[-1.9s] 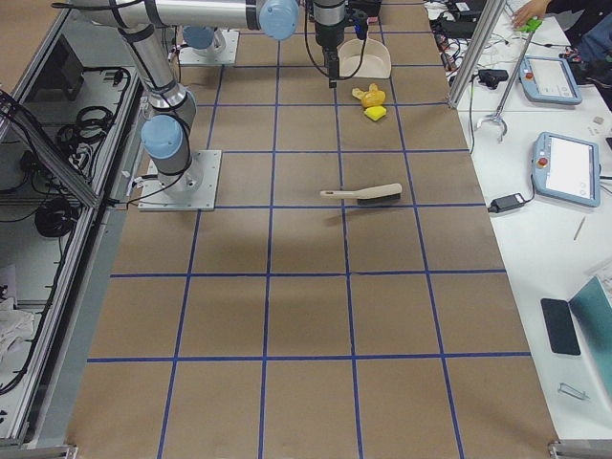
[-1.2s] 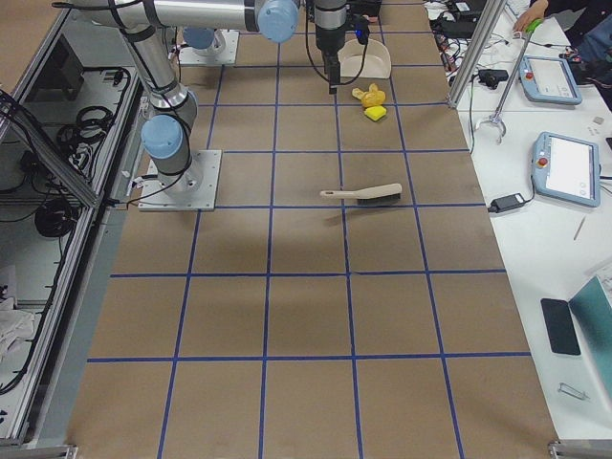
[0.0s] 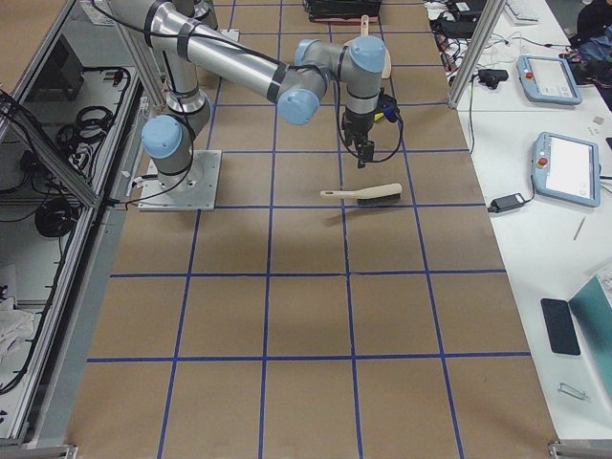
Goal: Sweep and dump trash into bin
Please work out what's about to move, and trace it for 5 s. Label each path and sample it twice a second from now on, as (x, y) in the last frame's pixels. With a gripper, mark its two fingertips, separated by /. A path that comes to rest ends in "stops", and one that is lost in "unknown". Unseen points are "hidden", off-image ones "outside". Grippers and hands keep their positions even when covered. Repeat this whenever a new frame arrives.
beige hand brush: (369, 194) (369, 194) (369, 194) (369, 194) (369, 194) (369, 194) (367, 191) (365, 187) (369, 170) (372, 154) (375, 138)
robot's left gripper: outside outside outside outside outside outside outside outside outside outside outside/(356, 2)
robot's right gripper: (348, 145)/(360, 166) (348, 169)/(358, 190) (344, 178)/(353, 200) (338, 181)/(346, 203) (335, 182)/(342, 202) (332, 184)/(338, 200) (333, 190)/(335, 197) (332, 188)/(334, 195) (338, 172)/(339, 179) (342, 147)/(342, 153) (342, 130)/(342, 136)

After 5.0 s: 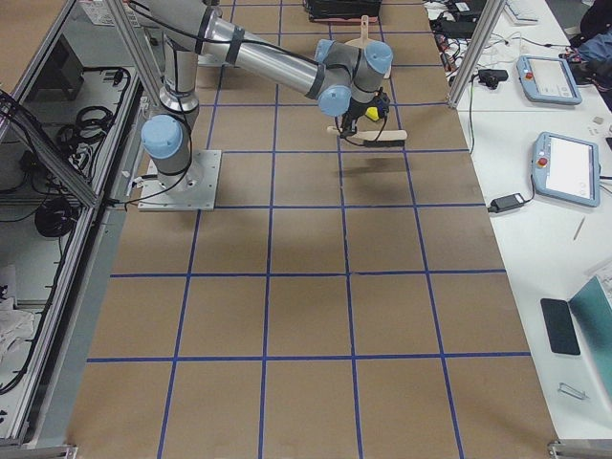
beige hand brush: (375, 138) (372, 129) (372, 125) (371, 122) (370, 119) (369, 116) (367, 113) (367, 111) (367, 108) (368, 102) (366, 92)
yellow sponge: (375, 113) (375, 113) (375, 113) (375, 113) (375, 112) (375, 111) (375, 109) (375, 106) (375, 103) (376, 98) (375, 88)
orange-yellow toy potato: hidden (373, 99) (373, 99) (373, 99) (373, 99) (373, 99) (373, 98) (373, 96) (373, 93) (371, 89) (365, 79)
robot's left gripper: outside/(356, 2) (376, 14)/(356, 13) (374, 21)/(355, 20) (373, 26)/(355, 25) (371, 29)/(356, 27) (368, 30)/(359, 30) stops
robot's right gripper: (342, 130)/(342, 136) (341, 123)/(341, 129) (341, 119)/(341, 124) (342, 115)/(342, 121) (340, 113)/(340, 118) (339, 109)/(339, 115) (337, 106)/(337, 111) (337, 104)/(336, 109) (338, 100)/(337, 105) (339, 90)/(338, 96) (338, 82)/(337, 87)

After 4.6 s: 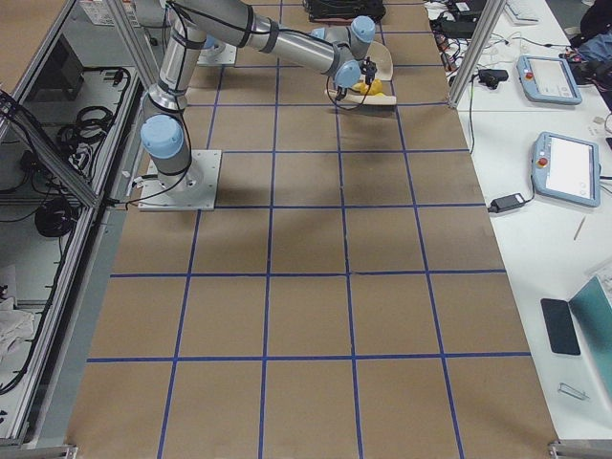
beige hand brush: (368, 101) (366, 90) (365, 80) (367, 74) (370, 67) (369, 62) (368, 57) (373, 66) (379, 77) (385, 90) (386, 129)
beige dustpan: (366, 59) (366, 59) (366, 59) (365, 59) (364, 59) (364, 59) (364, 59) (366, 56) (368, 52) (369, 46) (371, 26)
yellow sponge: (376, 98) (375, 86) (373, 77) (371, 74) (369, 70) (369, 70) (368, 70) (369, 66) (371, 61) (372, 55) (373, 33)
orange-yellow toy potato: (371, 88) (364, 78) (359, 70) (356, 69) (353, 67) (353, 67) (353, 67) (354, 63) (355, 59) (357, 53) (358, 33)
toy croissant: (362, 84) hidden hidden hidden (352, 61) (352, 61) (352, 60) (353, 57) (354, 54) (355, 48) (357, 27)
robot's left gripper: (369, 31)/(363, 31) (369, 31)/(362, 31) (369, 31)/(363, 31) (369, 31)/(362, 31) (369, 31)/(362, 31) (369, 31)/(362, 31) (368, 32)/(362, 31) (368, 32)/(361, 32) (369, 28)/(362, 28) (370, 23)/(363, 23) (369, 10)/(362, 10)
robot's right gripper: (339, 89)/(338, 94) (338, 80)/(337, 85) (337, 69)/(336, 74) (337, 57)/(335, 62) (342, 53)/(340, 58) (343, 53)/(341, 59) (341, 40)/(338, 46) (343, 29)/(340, 35) (349, 46)/(346, 51) (352, 78)/(350, 83) (357, 117)/(357, 122)

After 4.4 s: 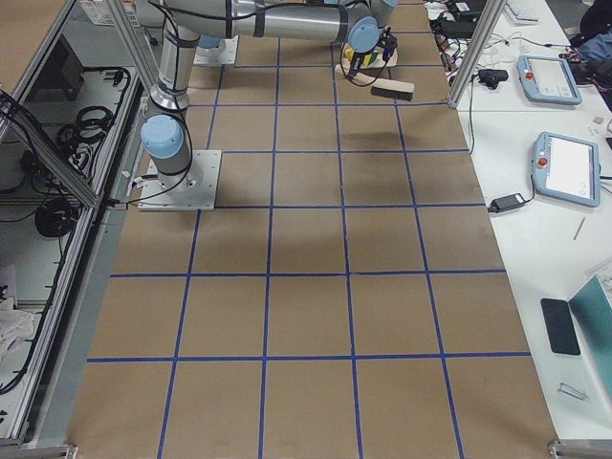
beige hand brush: (384, 86) (386, 124) (387, 161) (385, 172) (383, 182) (381, 192) (378, 193) stops
beige dustpan: (369, 48) (371, 28) (373, 10) hidden hidden hidden hidden hidden hidden hidden hidden
yellow sponge: (372, 57) (373, 35) (374, 14) hidden hidden hidden hidden hidden hidden hidden hidden
orange-yellow toy potato: (357, 55) (358, 35) (359, 16) hidden hidden hidden hidden hidden hidden hidden hidden
toy croissant: (355, 51) (357, 30) (360, 10) hidden hidden hidden hidden hidden hidden hidden hidden
robot's left gripper: (370, 24)/(363, 23) (369, 12)/(362, 12) outside outside outside outside outside outside outside outside outside
robot's right gripper: (351, 73)/(350, 78) (357, 112)/(356, 118) (353, 152)/(353, 158) (349, 178)/(349, 184) (346, 185)/(347, 191) (344, 187)/(345, 194) (342, 187)/(342, 194) (341, 188)/(341, 194) (342, 185)/(343, 197) (347, 176)/(349, 198) (360, 151)/(363, 173)

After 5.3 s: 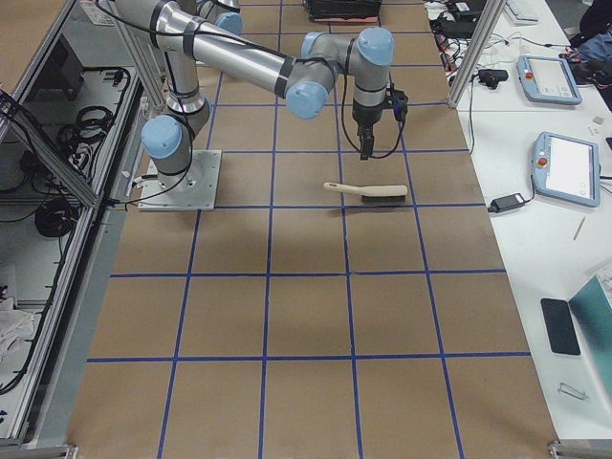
beige dustpan: hidden hidden hidden hidden hidden hidden hidden hidden (382, 18) (369, 38) (362, 49)
robot's left gripper: outside outside outside outside outside outside outside outside outside (368, 18)/(362, 18) (364, 27)/(357, 26)
robot's right gripper: (360, 126)/(362, 149) (353, 89)/(356, 109) (347, 77)/(352, 97) (347, 70)/(351, 89) (346, 68)/(350, 88) (343, 69)/(347, 88) stops

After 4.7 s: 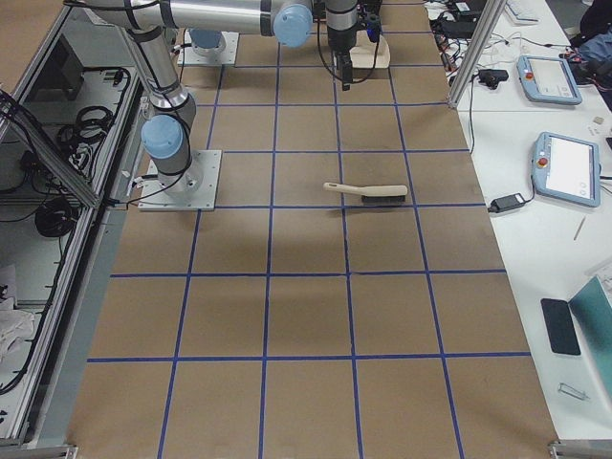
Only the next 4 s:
robot's left gripper: (365, 24)/(358, 23) (364, 30)/(357, 29) (366, 30)/(357, 29) (374, 13)/(354, 13) outside outside outside outside outside

